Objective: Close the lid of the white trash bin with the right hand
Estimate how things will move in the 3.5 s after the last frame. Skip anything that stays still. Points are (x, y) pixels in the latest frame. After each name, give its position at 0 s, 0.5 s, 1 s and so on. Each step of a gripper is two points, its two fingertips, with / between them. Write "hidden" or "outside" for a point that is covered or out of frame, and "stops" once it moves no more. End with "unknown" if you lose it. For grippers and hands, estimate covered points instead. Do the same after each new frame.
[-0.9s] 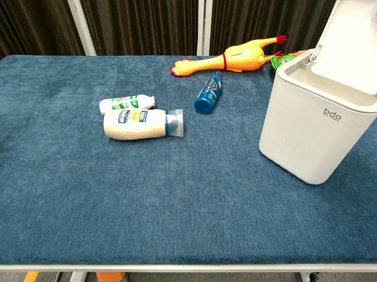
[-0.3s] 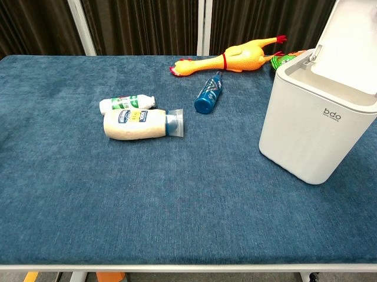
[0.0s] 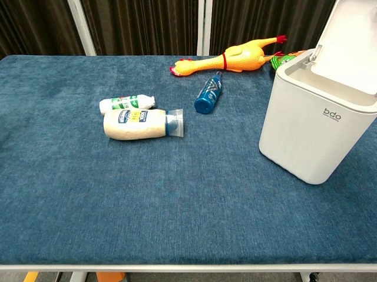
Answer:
white trash bin lid: (358, 42) (358, 42) (351, 42) (341, 62) (336, 77) stops
right gripper: outside outside (356, 45)/(356, 42) (338, 58)/(338, 55) (336, 76)/(336, 73) (330, 83)/(330, 80) outside outside

